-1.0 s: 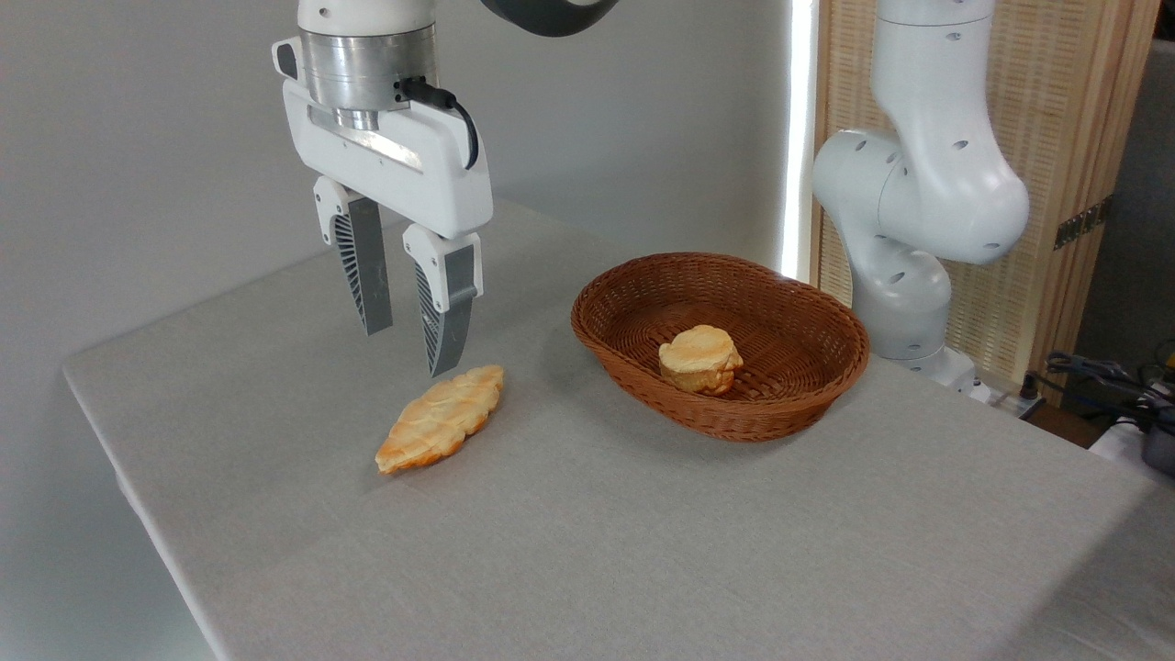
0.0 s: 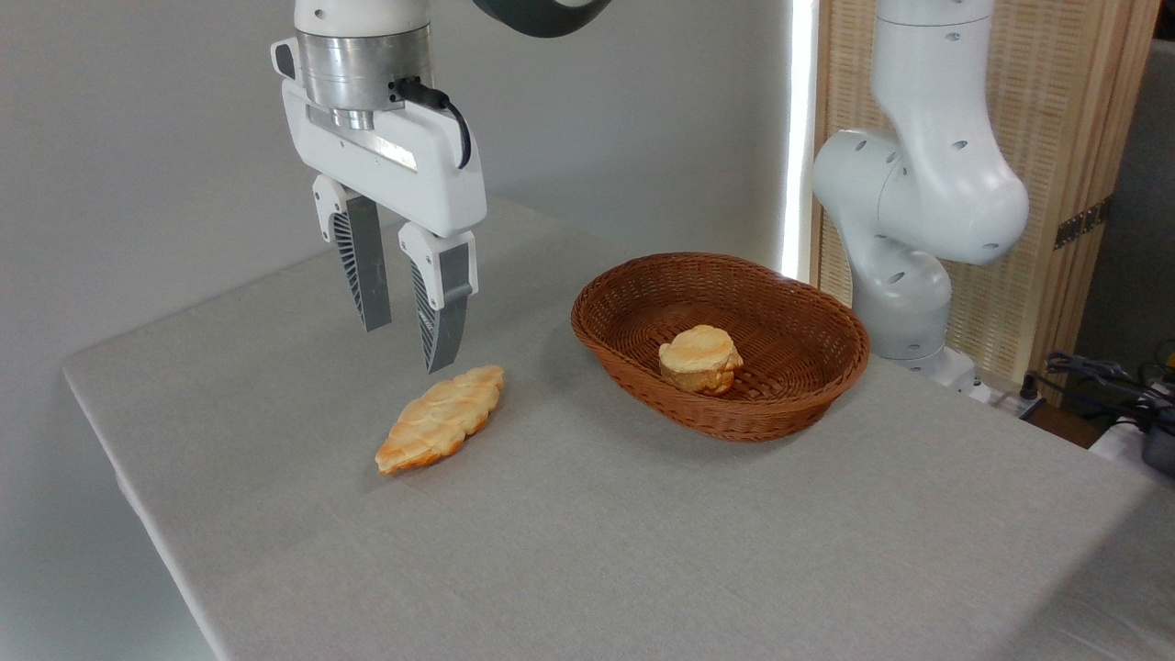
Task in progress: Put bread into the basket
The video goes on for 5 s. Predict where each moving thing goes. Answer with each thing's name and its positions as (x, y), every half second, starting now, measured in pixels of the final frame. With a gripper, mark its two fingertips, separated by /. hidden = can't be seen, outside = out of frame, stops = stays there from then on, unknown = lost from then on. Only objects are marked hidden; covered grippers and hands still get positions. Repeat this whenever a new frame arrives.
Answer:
leaf-shaped bread: (441, 419) (441, 419) (441, 419) (441, 419) (443, 420) (445, 422) (449, 400) (455, 364) (460, 327) (501, 301) (552, 278)
robot gripper: (376, 325)/(441, 367) (419, 347)/(472, 387) (417, 367)/(476, 400) (406, 387)/(463, 422) (412, 397)/(466, 432) (418, 407)/(470, 442) (425, 389)/(473, 421) (433, 351)/(475, 380) (441, 314)/(477, 339) (481, 288)/(517, 311) (530, 264)/(567, 286)

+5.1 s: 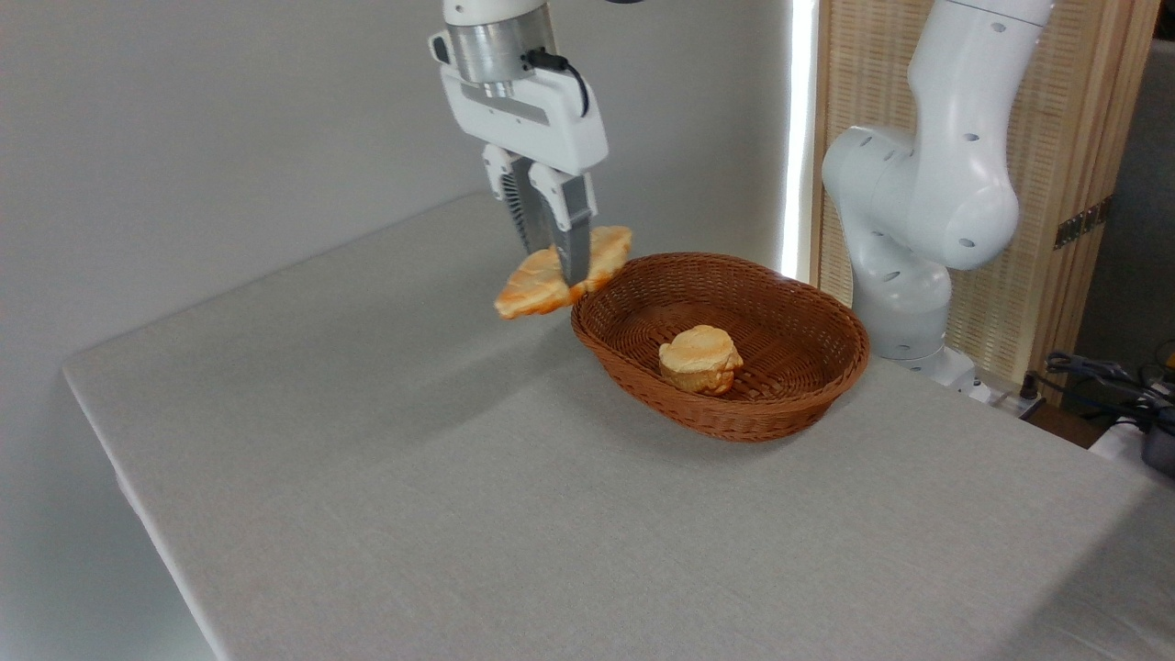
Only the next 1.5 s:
leaf-shaped bread: (562, 274) (595, 293) (628, 313) (648, 325)
robot gripper: (540, 259)/(576, 281) (569, 267)/(610, 291) (599, 276)/(643, 301) (617, 281)/(663, 307)

